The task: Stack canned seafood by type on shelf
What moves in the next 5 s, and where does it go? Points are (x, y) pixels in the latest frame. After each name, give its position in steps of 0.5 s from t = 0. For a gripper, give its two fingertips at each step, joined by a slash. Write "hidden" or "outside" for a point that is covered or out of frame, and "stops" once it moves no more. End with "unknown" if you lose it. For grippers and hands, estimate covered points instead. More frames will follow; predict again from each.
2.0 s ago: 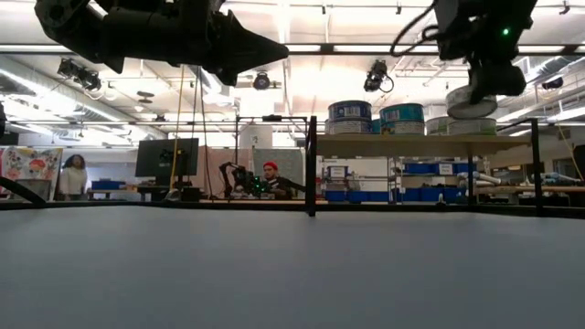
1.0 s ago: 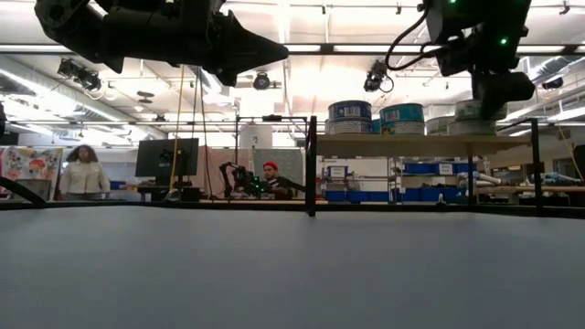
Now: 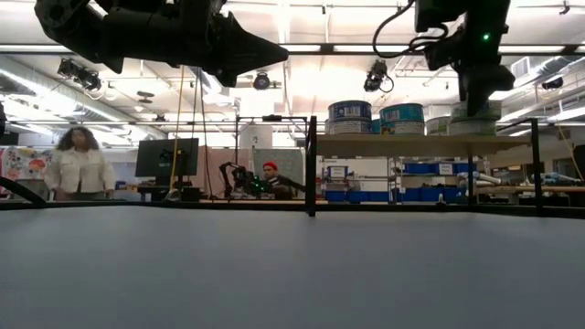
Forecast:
green and white seafood can: (476, 111) (511, 133) (538, 176) (551, 211) (549, 211) (537, 212) (507, 214) (485, 215) (485, 215) (470, 214) (462, 213)
robot's left gripper: (286, 53)/(286, 53) (287, 53)/(287, 53) (287, 53)/(287, 53) (285, 51)/(285, 51) (277, 62)/(277, 62) (288, 100)/(288, 100) (293, 126)/(293, 126) (343, 163)/(344, 162) (390, 177)/(391, 177) (407, 196)/(407, 196) (417, 196)/(417, 196)
robot's right gripper: (471, 115)/(464, 101) (467, 116)/(461, 102) (465, 113)/(465, 112) (475, 112)/(475, 112) (540, 177)/(540, 176) (512, 190)/(512, 190) (547, 197)/(547, 197) (499, 156)/(498, 157) (552, 224)/(551, 224) (524, 223)/(523, 223) (501, 218)/(501, 218)

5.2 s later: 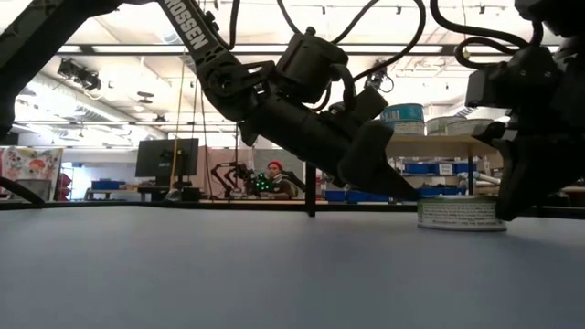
green and white seafood can: (462, 213) (453, 195) (382, 190) (375, 190) (366, 190) (356, 189) (356, 179) (390, 131) (423, 82) (448, 75) (465, 93)
robot's left gripper: (418, 196)/(418, 196) (415, 202)/(415, 202) (417, 206)/(418, 206) (414, 191)/(414, 191) (328, 142)/(328, 142) (284, 137)/(284, 136) (286, 132)/(286, 132) stops
robot's right gripper: (498, 217)/(498, 217) (475, 179)/(475, 179) (440, 155)/(440, 155) (422, 156)/(419, 150) (384, 151)/(369, 137) (361, 169)/(343, 160) (356, 176)/(346, 174) (360, 101)/(354, 96) (436, 53)/(436, 44) (444, 70)/(442, 59) (469, 94)/(465, 83)

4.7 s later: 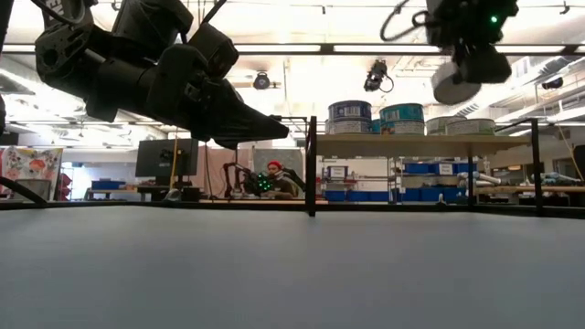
green and white seafood can: (456, 83) (471, 100) (470, 104) (469, 108) (471, 109) stops
robot's left gripper: (286, 131)/(285, 131) (286, 132)/(286, 131) (286, 132)/(286, 131) (286, 132)/(286, 131) (286, 132)/(286, 131) (286, 132)/(286, 131) (286, 132)/(286, 131) (285, 132)/(285, 132) (285, 132)/(285, 132) (285, 132)/(285, 131) (281, 104)/(281, 103)
robot's right gripper: (455, 81)/(452, 70) (472, 100)/(467, 88) (475, 110)/(470, 94) (482, 119)/(477, 101) (480, 119)/(476, 102) (486, 121)/(481, 106) (483, 116)/(477, 104) (483, 118)/(478, 109) (480, 117)/(475, 109) (457, 92)/(458, 87) (466, 98)/(466, 98)

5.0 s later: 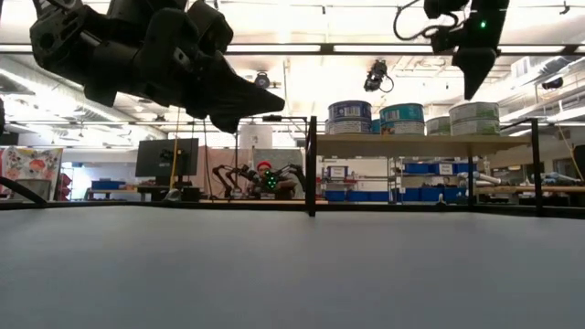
robot's left gripper: (281, 104)/(281, 103) (282, 95)/(281, 95) (268, 69)/(268, 69) (259, 44)/(259, 44) (262, 42)/(262, 42) (255, 56)/(255, 56) (208, 72)/(208, 72) (167, 89)/(167, 89) (152, 93)/(152, 93) stops
robot's right gripper: (466, 98)/(466, 98) (468, 105)/(468, 105) (447, 74)/(447, 74) (406, 46)/(406, 46) (392, 52)/(392, 52) (420, 82)/(420, 82) (445, 84)/(445, 84) (453, 94)/(453, 94) (454, 87)/(454, 87) (450, 100)/(450, 101) (450, 101)/(450, 102)

